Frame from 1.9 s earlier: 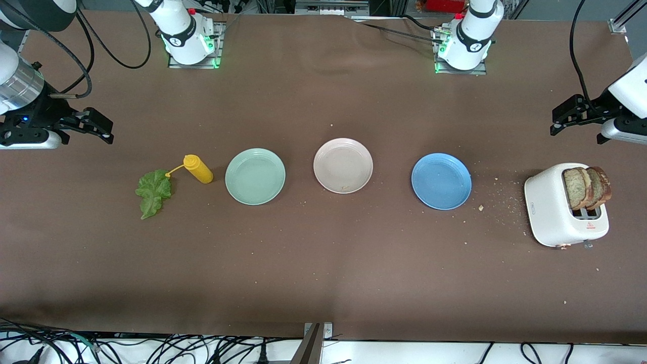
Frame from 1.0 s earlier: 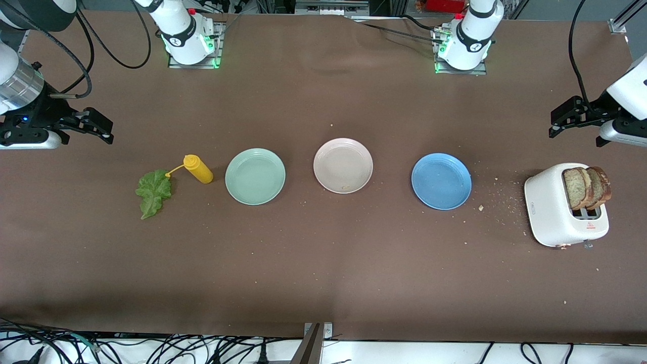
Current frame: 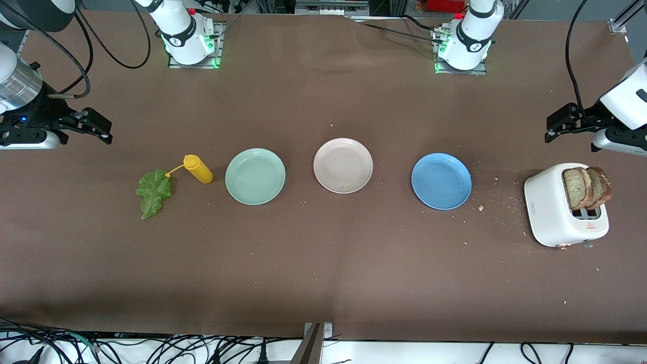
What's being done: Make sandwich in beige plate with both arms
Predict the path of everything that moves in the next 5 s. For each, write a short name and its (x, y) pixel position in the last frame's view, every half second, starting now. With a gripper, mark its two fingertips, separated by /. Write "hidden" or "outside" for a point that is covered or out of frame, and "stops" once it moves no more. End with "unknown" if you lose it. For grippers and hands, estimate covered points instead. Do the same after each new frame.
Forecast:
robot's left gripper: (548, 139)/(591, 148) (549, 139)/(592, 148) (549, 139)/(592, 148) (549, 139)/(592, 148) (548, 139)/(590, 148) (548, 139)/(590, 148) (548, 139)/(590, 148) (561, 141)/(604, 148) (597, 151)/(641, 153) (593, 173)/(635, 178) (572, 186)/(608, 190)

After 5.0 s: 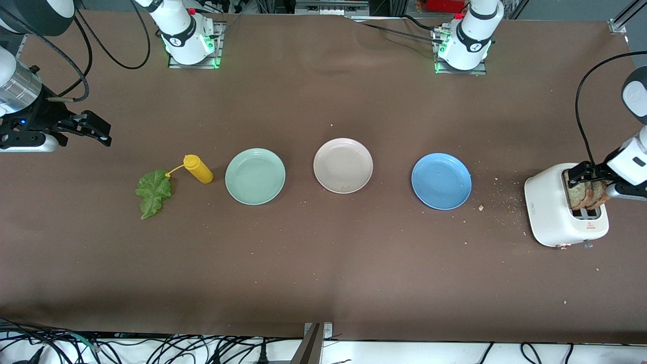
bread slice: (575, 189) (575, 189) (577, 188) (583, 182) (566, 173) (486, 167) (406, 161) (361, 159) (355, 163) (350, 166) (348, 168)
robot's left gripper: (570, 185)/(607, 190) (559, 184)/(593, 187) (571, 184)/(582, 184) (590, 179)/(594, 179) (589, 161)/(592, 162) (493, 148)/(495, 149) (402, 151)/(404, 152) (358, 159)/(359, 159) (357, 160)/(357, 161) (351, 163)/(353, 165) (366, 169)/(376, 180)

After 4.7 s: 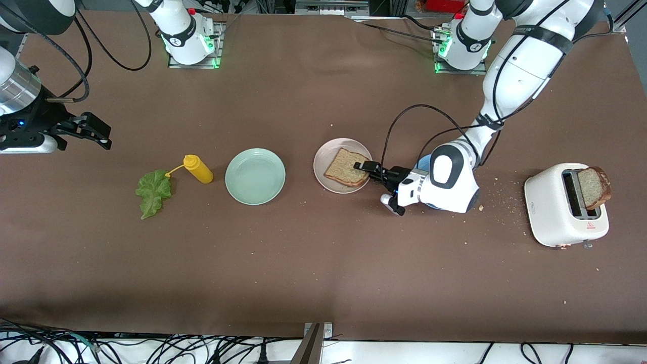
robot's left gripper: (355, 166)/(362, 172) (374, 169)/(387, 184) (394, 174)/(415, 190) (445, 176)/(475, 189) (507, 130)/(550, 142) (525, 138)/(569, 143) (541, 141)/(580, 144) (536, 136)/(578, 141) stops
robot's right gripper: (67, 147)/(107, 147) (78, 150)/(118, 148) (87, 149)/(126, 140) (97, 147)/(123, 120) (113, 158)/(118, 124) (159, 176)/(152, 147) (172, 184)/(165, 159) (189, 182)/(181, 159) (196, 182)/(189, 159) (197, 182)/(189, 158) (204, 181)/(195, 157)

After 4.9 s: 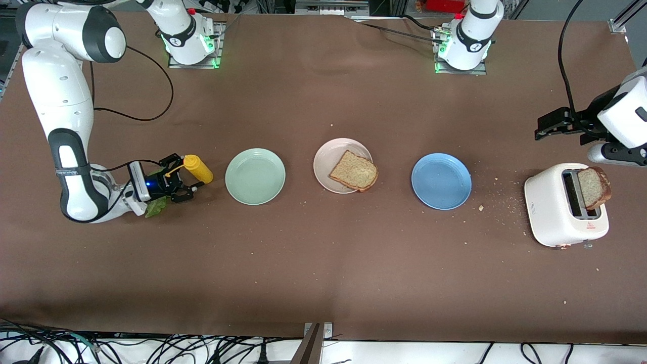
yellow mustard bottle: (198, 169) (188, 174) (179, 179) (172, 182) (213, 165) (269, 147) (280, 139) (291, 141) (296, 142) hidden hidden
robot's left gripper: (537, 135)/(579, 140) (537, 135)/(580, 140) (538, 135)/(580, 140) (539, 135)/(581, 140) (539, 135)/(581, 140) (539, 135)/(581, 140) (539, 134)/(581, 139) (540, 134)/(582, 139) (543, 135)/(585, 139) (547, 139)/(590, 143) (556, 140)/(598, 143)
robot's right gripper: (203, 181)/(195, 157) (205, 175)/(201, 164) (200, 180)/(198, 174) (175, 180)/(174, 178) (217, 160)/(217, 158) (264, 142)/(264, 140) (288, 142)/(288, 140) (298, 143)/(297, 142) (303, 146)/(303, 144) stops

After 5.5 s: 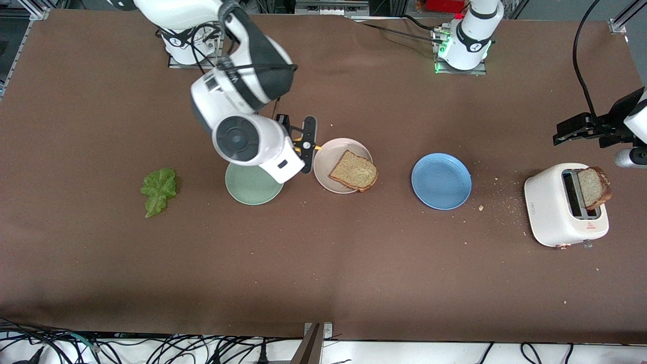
yellow mustard bottle: (291, 145) (274, 156) (232, 152) (210, 146) (213, 156) (204, 162) stops
robot's right gripper: (288, 143)/(288, 141) (272, 152)/(272, 150) (236, 151)/(235, 149) (214, 143)/(214, 142) (218, 152)/(218, 150) (206, 160)/(205, 158) (206, 162)/(205, 161) (204, 167)/(198, 154) (164, 185)/(152, 159) (114, 187)/(109, 155) (89, 197)/(109, 171)

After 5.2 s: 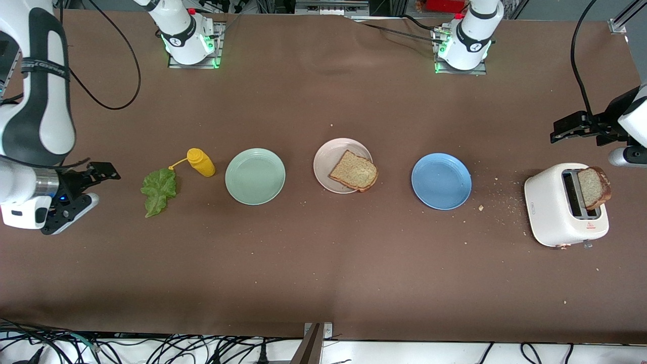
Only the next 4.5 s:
green lettuce leaf: (159, 190) (159, 190) (159, 190) (159, 190) (159, 190) (159, 190) (159, 188) (154, 186) (145, 180) (197, 154)
robot's right gripper: (91, 196)/(118, 177) (115, 188)/(147, 184) (114, 184)/(147, 180) (120, 189)/(152, 186) (129, 192)/(158, 189) (135, 192)/(163, 190) (147, 196)/(169, 195) (153, 195)/(160, 195) (139, 192)/(143, 192) (185, 165)/(189, 164)

